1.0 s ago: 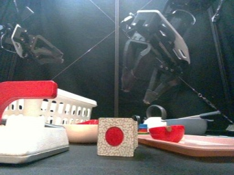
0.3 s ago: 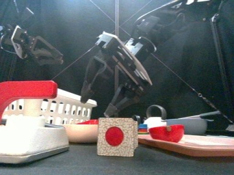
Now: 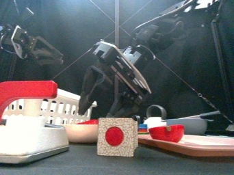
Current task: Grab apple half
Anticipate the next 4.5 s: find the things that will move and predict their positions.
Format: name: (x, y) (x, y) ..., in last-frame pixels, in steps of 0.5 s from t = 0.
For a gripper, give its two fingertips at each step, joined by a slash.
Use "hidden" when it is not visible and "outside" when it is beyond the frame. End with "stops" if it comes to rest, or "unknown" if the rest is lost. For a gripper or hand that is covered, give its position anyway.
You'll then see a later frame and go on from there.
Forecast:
red apple half: (92, 126) (94, 126) (101, 128) (102, 129) (102, 129) (103, 129) stops
beige pan with gray handle: (84, 133) (86, 131) (88, 133) stops
right gripper: (80, 115)/(104, 126) (79, 122)/(104, 133) (80, 126)/(105, 136) (88, 102)/(113, 111) (89, 109)/(116, 116) (89, 123)/(117, 127) (89, 133)/(118, 135) (89, 135)/(117, 137) (91, 136)/(114, 138) (91, 136)/(112, 138)

